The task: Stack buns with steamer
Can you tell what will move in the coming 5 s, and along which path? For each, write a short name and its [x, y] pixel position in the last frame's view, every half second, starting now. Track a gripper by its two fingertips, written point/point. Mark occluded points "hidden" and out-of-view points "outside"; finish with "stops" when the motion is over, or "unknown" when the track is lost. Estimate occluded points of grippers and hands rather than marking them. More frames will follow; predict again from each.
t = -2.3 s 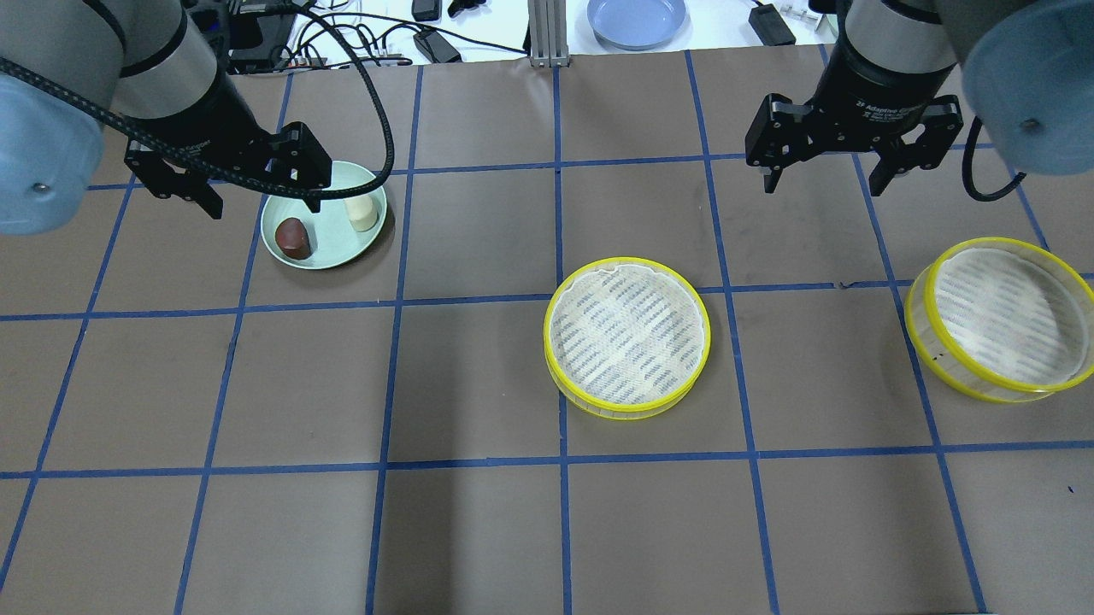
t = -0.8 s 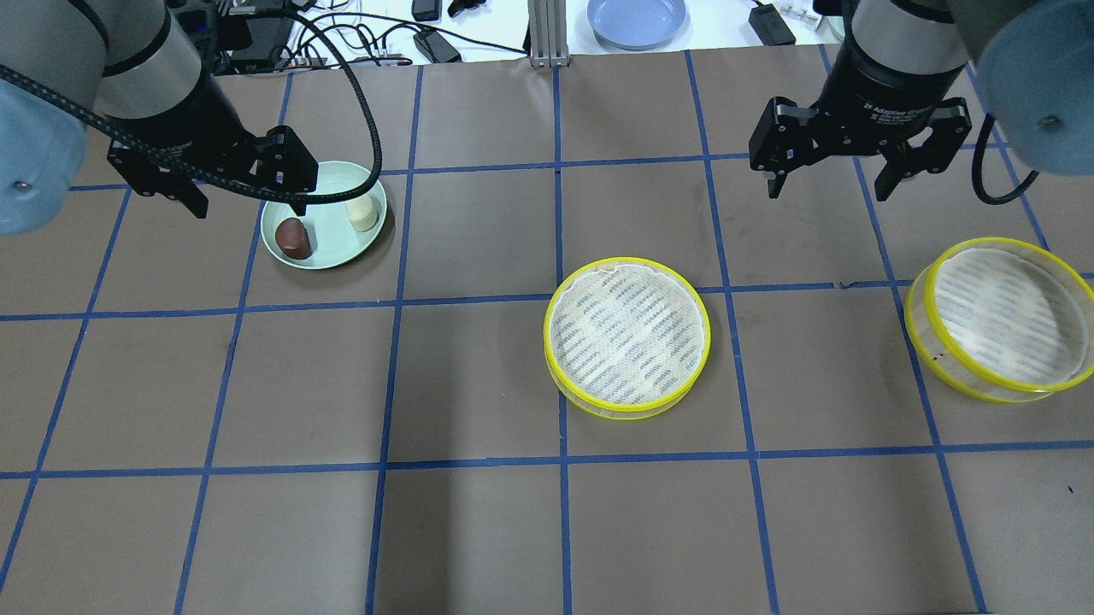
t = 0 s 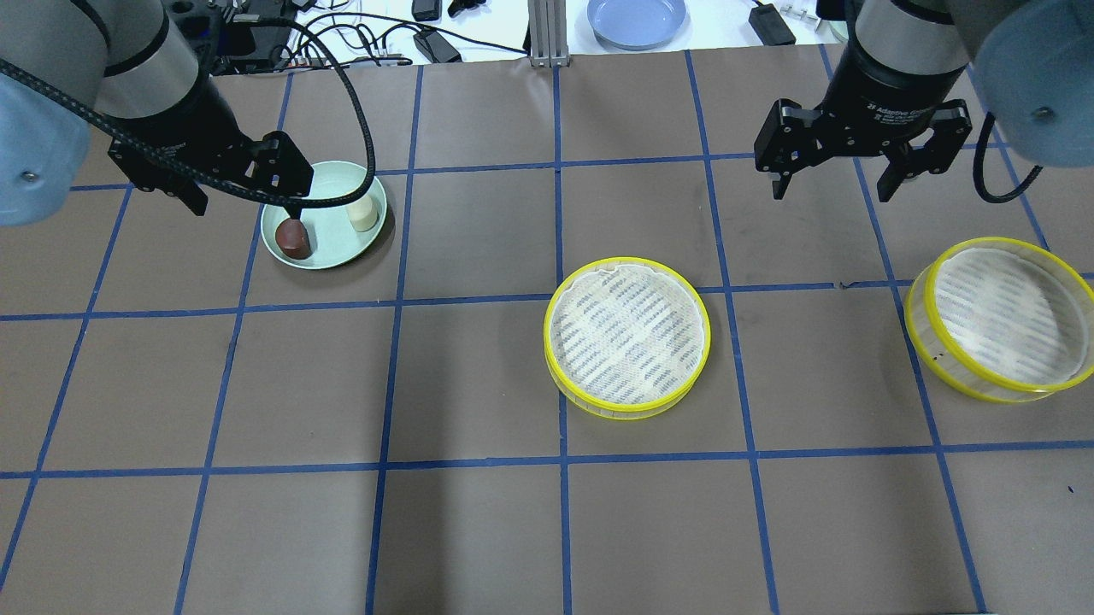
white bun: [361, 212] [361, 212] [361, 212] [361, 212] [361, 212] [350, 208] [336, 203] [403, 232] [494, 270] [585, 309] [590, 316]
yellow-rimmed steamer basket: [1002, 319] [1002, 319] [1002, 319] [1002, 319] [1002, 319] [1002, 316] [1002, 312] [982, 297] [956, 279] [930, 261] [866, 265]
robot's left gripper: [208, 210]/[295, 212] [217, 198]/[292, 201] [289, 184]/[349, 185] [317, 197]/[371, 193] [331, 202]/[374, 196] [350, 206]/[362, 205] [334, 194]/[339, 194] [369, 186]/[373, 186] [493, 215]/[496, 214] [583, 291]/[587, 290] [580, 331]/[584, 330]
robot's right gripper: [781, 191]/[877, 194] [844, 180]/[939, 180] [951, 189]/[1040, 183] [1001, 211]/[1084, 201] [1047, 251]/outside [1060, 289]/outside [1075, 290]/[1089, 287] outside outside [1031, 245]/[1038, 245] [954, 261]/[961, 260]

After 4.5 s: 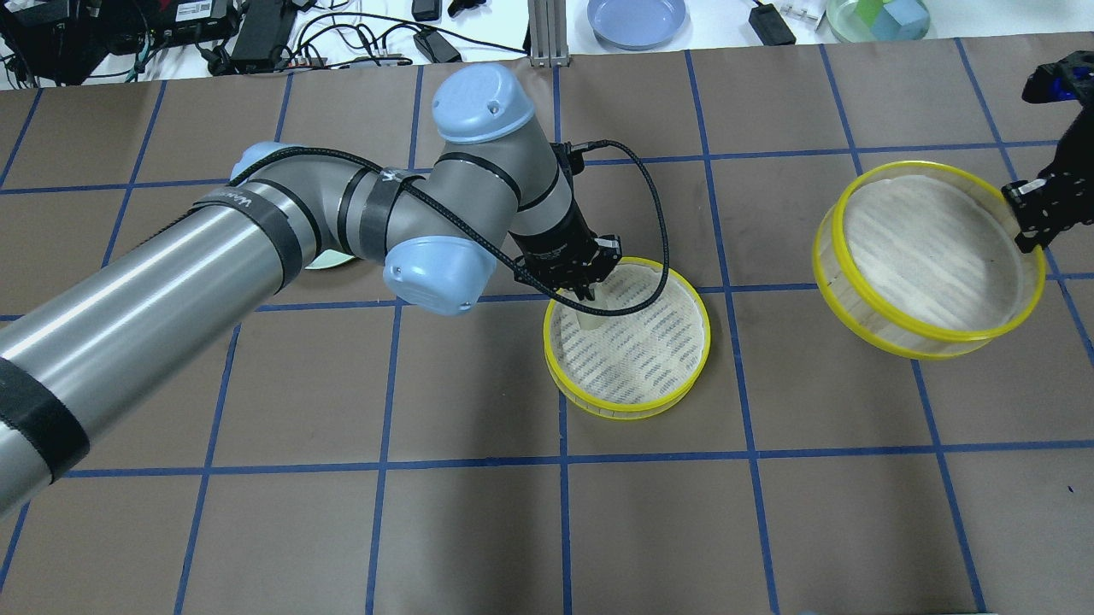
white bun: [590, 311] [590, 316] [590, 321] [615, 328] hidden hidden hidden hidden hidden hidden hidden
yellow-rimmed steamer basket: [928, 260] [863, 266] [797, 272] [770, 276] [725, 282] [662, 301] [631, 315] [634, 324] stops
robot's left gripper: [584, 295]/[588, 294] [579, 332]/[584, 331] [557, 329]/[607, 323] [550, 325]/[614, 317] [485, 262]/[550, 252] [322, 203]/[384, 204] [258, 198]/[318, 198] [254, 209]/[308, 207] [263, 222]/[314, 221] [272, 228]/[315, 227] [290, 230]/[303, 229]
robot's right gripper: [1027, 246]/[1034, 245] [950, 261]/[957, 261] [891, 264]/[898, 263] [856, 268]/[863, 267] [817, 273]/[824, 273] [735, 292]/[741, 292] [715, 306]/[721, 306] [718, 315]/[724, 314] [714, 317]/[720, 316] [711, 317]/[717, 317] [695, 316]/[734, 312]

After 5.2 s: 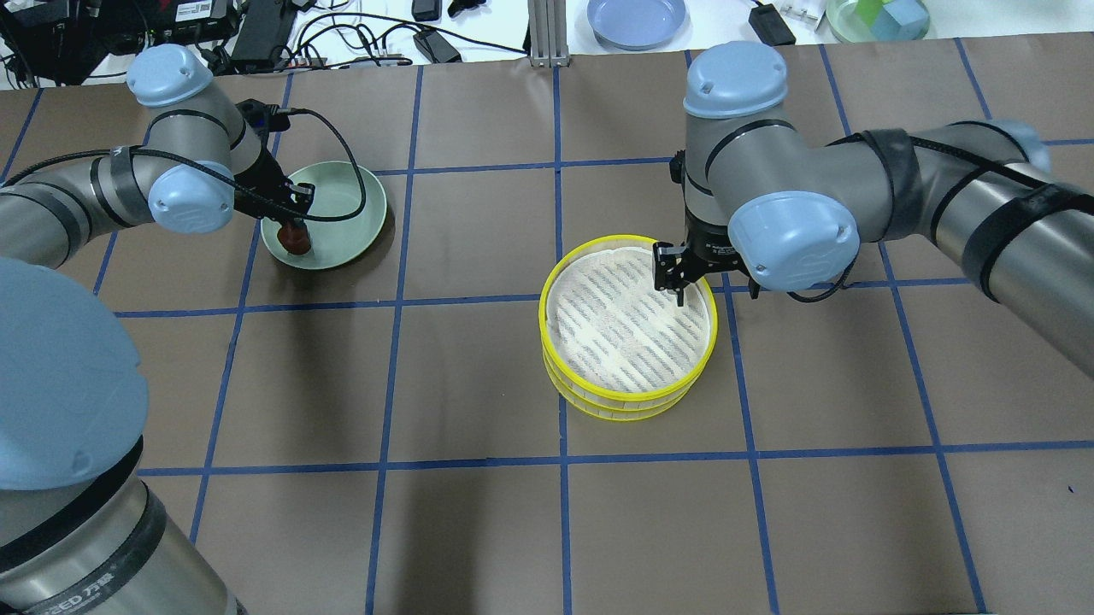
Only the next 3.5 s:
brown bun: [294, 234] [335, 198] [466, 218] [574, 275] [584, 323] [578, 334] stops
robot's left gripper: [293, 225]/[301, 225] [330, 185]/[337, 184] [467, 188]/[472, 187] [571, 265]/[577, 263] [578, 311]/[585, 310] [552, 313]/[602, 300] [477, 262]/[549, 249] [307, 188]/[387, 180]
robot's right gripper: [685, 297]/[750, 291] [698, 206]/[786, 202] [718, 186]/[806, 184] [736, 169]/[838, 173] [741, 167]/[843, 172] stops

